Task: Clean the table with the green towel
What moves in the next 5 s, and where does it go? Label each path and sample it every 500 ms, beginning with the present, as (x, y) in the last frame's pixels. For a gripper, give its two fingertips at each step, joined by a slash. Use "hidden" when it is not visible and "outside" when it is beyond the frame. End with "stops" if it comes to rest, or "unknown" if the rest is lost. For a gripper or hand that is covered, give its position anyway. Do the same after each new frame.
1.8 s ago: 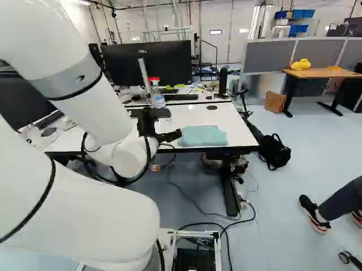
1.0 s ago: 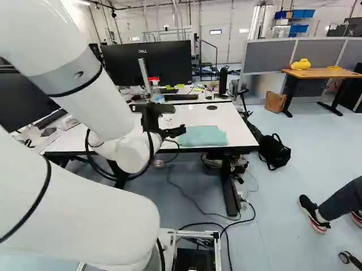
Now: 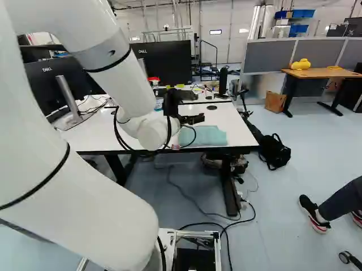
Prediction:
green towel: (203, 136) (203, 136) (203, 136) (203, 136) (203, 136) (203, 136) (203, 136) (202, 135) (202, 133) (203, 130) (205, 126)
robot's right gripper: (179, 113)/(203, 116) (189, 112)/(213, 115) (196, 116)/(220, 120) (196, 123)/(219, 127) (196, 129)/(219, 134) (197, 132)/(220, 137) (199, 133)/(218, 137) (207, 135)/(211, 136) (208, 132)/(210, 133) (208, 126)/(210, 127) (208, 121)/(211, 122)

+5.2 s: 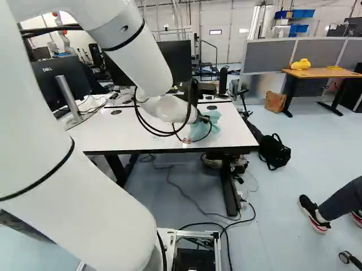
green towel: (204, 125) (199, 124) (191, 122) (182, 120) (175, 118) (168, 117) (161, 116) (156, 116) (156, 117) (155, 119) (154, 120)
robot's right gripper: (207, 121)/(209, 121) (199, 118)/(201, 118) (191, 115)/(193, 115) (182, 114)/(184, 114) (174, 112)/(176, 112) (167, 111)/(169, 111) (160, 110)/(162, 110) (155, 109)/(157, 109) (155, 111)/(157, 111) (155, 115)/(157, 115) (155, 120)/(157, 119)

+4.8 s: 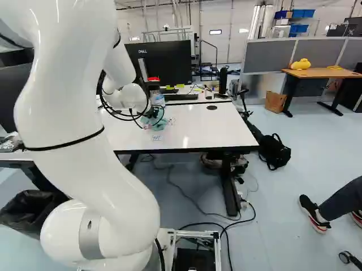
green towel: (154, 120) (154, 120) (153, 121) (153, 121) (155, 121) (162, 122) (168, 120) (169, 119) (169, 117) (169, 116) (163, 118)
robot's right gripper: (155, 118)/(157, 118) (156, 122)/(157, 122) (156, 123)/(158, 122) (156, 124)/(158, 124) (157, 125)/(159, 124) (164, 125)/(166, 124) (172, 124)/(174, 124) (178, 121)/(180, 121) (176, 117)/(178, 117) (170, 117)/(171, 117) (163, 120)/(165, 120)

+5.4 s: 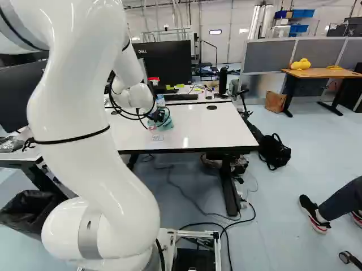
green towel: (161, 120) (163, 123) (171, 121) (175, 118) (173, 116) (167, 117) (163, 121) (161, 122) (158, 122) (152, 121) (146, 123)
robot's right gripper: (161, 123)/(163, 123) (165, 125)/(167, 125) (173, 123)/(175, 123) (178, 120)/(179, 120) (174, 117)/(176, 117) (168, 119)/(170, 119) (163, 123)/(165, 123) (162, 123)/(164, 123) (159, 118)/(161, 118) (151, 118)/(153, 118) (144, 121)/(146, 120)

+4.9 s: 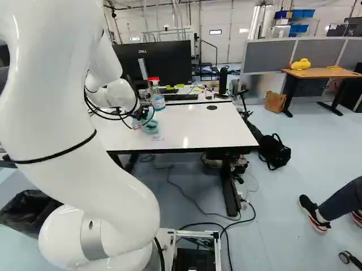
green towel: (146, 123) (144, 124) (146, 123) (151, 120) (157, 116) (160, 114) (160, 115) stops
robot's right gripper: (145, 120)/(147, 119) (143, 121)/(145, 121) (145, 119)/(147, 118) (153, 113)/(155, 113) (160, 110)/(162, 110) (162, 108)/(163, 107) (162, 110)/(164, 110) (163, 115)/(165, 115) (163, 116)/(165, 116) (163, 119)/(165, 119) (163, 119)/(165, 119)

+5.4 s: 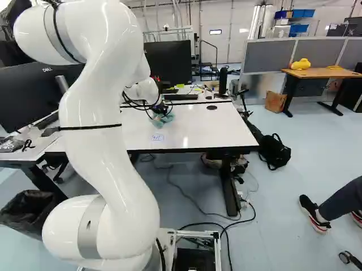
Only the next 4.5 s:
robot's right gripper: (165, 116)/(167, 116) (161, 115)/(163, 115) (158, 118)/(160, 118) (163, 120)/(165, 120) (170, 119)/(172, 119) (173, 116)/(175, 116) (169, 114)/(171, 114) (165, 116)/(167, 116) (165, 120)/(166, 119) (168, 121)/(170, 121)

